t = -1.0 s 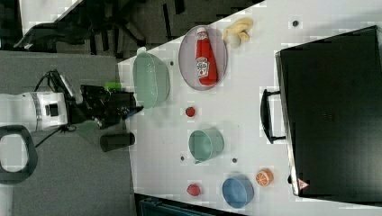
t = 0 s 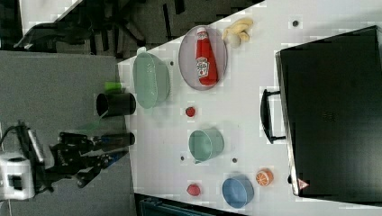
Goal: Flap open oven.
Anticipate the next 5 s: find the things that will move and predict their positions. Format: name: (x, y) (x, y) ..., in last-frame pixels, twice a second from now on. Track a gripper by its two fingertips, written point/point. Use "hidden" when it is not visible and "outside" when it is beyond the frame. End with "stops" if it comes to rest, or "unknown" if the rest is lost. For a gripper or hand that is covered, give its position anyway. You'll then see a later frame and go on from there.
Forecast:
oven door with black handle: (282, 116) (282, 116) (282, 116) (282, 116) (282, 116) (282, 116) (282, 116) (278, 115) (274, 114) (270, 113) (270, 113)
black robot gripper: (128, 152)/(127, 138) (154, 150)/(151, 141) (182, 148)/(178, 142) (237, 135)/(235, 131) (270, 127)/(268, 124) (277, 125)/(275, 122) (284, 123)/(282, 120) (277, 123)/(275, 121) (269, 125)/(267, 122) (261, 126)/(260, 123) (259, 123)/(257, 121)

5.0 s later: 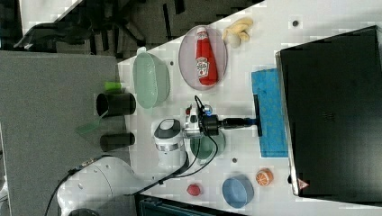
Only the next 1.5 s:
black robot gripper: (258, 123)/(257, 121) (233, 113)/(232, 110) (190, 114)/(189, 112) (140, 119)/(139, 117)

